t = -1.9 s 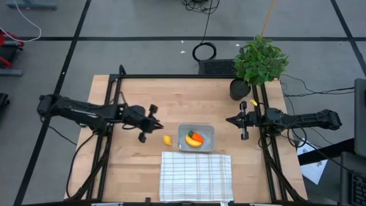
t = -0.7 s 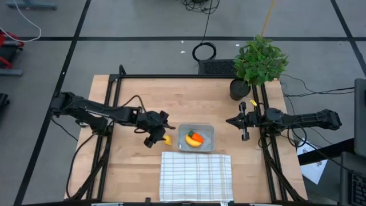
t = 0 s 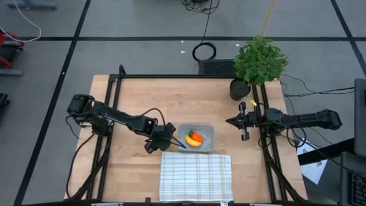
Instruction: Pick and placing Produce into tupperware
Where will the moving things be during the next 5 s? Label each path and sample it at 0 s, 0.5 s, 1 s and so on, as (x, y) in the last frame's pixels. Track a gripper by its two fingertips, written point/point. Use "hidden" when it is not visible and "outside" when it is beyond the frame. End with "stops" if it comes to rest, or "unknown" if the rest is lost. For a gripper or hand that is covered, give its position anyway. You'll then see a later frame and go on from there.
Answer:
yellow lemon: hidden hidden hidden hidden (168, 146) (167, 146) (167, 146) (166, 145) hidden hidden (166, 130)
robot's left gripper: (172, 139)/(164, 146) (173, 136)/(166, 144) (173, 138)/(165, 145) (172, 138)/(165, 146) (174, 143)/(169, 152) (174, 142)/(168, 152) (172, 142)/(166, 151) (172, 141)/(165, 149) (171, 143)/(166, 149) (172, 142)/(167, 149) (172, 130)/(168, 138)

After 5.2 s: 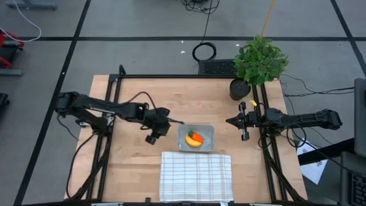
yellow lemon: (166, 130) (168, 125) (180, 120) (193, 126) (204, 134) (206, 134) stops
robot's left gripper: (171, 127)/(167, 135) (171, 123)/(168, 131) (184, 117)/(182, 126) (198, 123)/(196, 131) (209, 133)/(205, 141) (211, 135)/(207, 143) (210, 132)/(209, 140) (208, 136)/(204, 144) (211, 136)/(207, 144) (211, 136)/(206, 143) (210, 131)/(206, 139)

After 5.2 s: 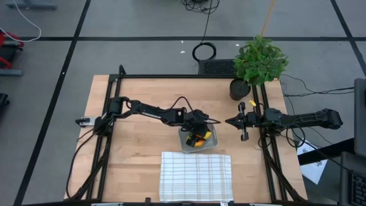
orange toy carrot: (197, 138) (196, 137) (196, 136) (196, 135) hidden hidden hidden hidden (194, 131) stops
robot's left gripper: (210, 132)/(206, 140) (211, 133)/(207, 141) (211, 134)/(207, 141) (210, 137)/(206, 144) (210, 139)/(205, 146) (209, 139)/(204, 146) (209, 139)/(204, 147) (212, 137)/(206, 146) (194, 146)/(193, 147) (189, 147)/(189, 147) (181, 146)/(181, 146)

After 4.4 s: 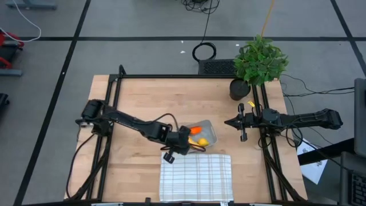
robot's left gripper: (186, 148)/(186, 148) (182, 145)/(182, 145) (181, 145)/(181, 145) (174, 143)/(174, 143) (177, 141)/(177, 141) (180, 135)/(180, 135) (181, 131)/(181, 131) stops
robot's right gripper: (224, 123)/(224, 123) (223, 121)/(223, 121) (222, 120)/(222, 120) (221, 122)/(221, 122) (219, 120)/(219, 120) (218, 122)/(218, 122) (218, 126)/(218, 126) (219, 129)/(219, 129) stops

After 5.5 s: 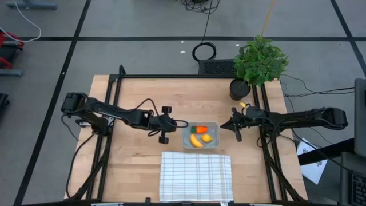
robot's left gripper: (177, 125)/(177, 125) (169, 116)/(169, 116) (159, 109)/(159, 109) (155, 114)/(155, 114) (148, 112)/(148, 112) (144, 116)/(144, 116) (144, 118)/(144, 118) (145, 119)/(145, 119) (145, 120)/(145, 120) stops
robot's right gripper: (220, 127)/(220, 127) (222, 125)/(222, 125) (227, 120)/(227, 120) (230, 121)/(230, 121) (233, 121)/(233, 121) (233, 122)/(233, 122) (232, 122)/(232, 122) (231, 123)/(231, 123) (230, 124)/(230, 124) (232, 128)/(232, 128) (232, 128)/(232, 128)

